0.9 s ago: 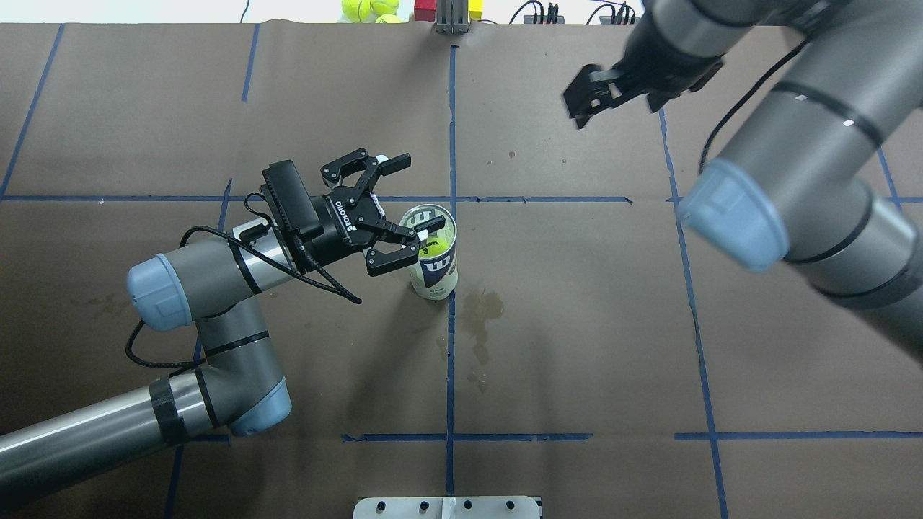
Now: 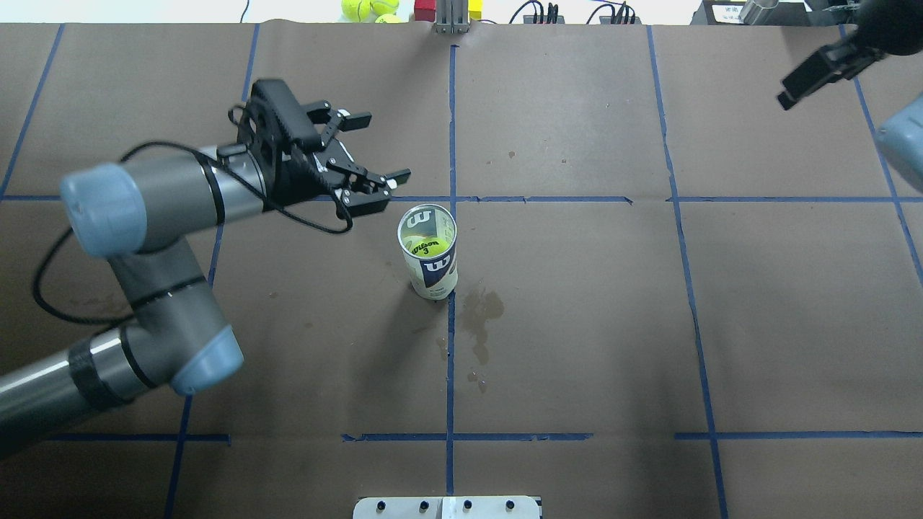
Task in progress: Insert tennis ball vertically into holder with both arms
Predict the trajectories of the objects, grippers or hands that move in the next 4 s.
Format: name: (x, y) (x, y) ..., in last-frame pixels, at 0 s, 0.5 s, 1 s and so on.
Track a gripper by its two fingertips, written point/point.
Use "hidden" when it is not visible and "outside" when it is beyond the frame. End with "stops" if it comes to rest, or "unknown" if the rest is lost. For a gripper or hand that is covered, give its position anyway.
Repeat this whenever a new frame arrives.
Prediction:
robot's left gripper: (375, 118)/(411, 171) (289, 85)/(325, 131) (164, 52)/(193, 103) outside outside outside outside stops
robot's right gripper: (782, 102)/(841, 74) (888, 128)/outside outside outside outside outside outside outside outside

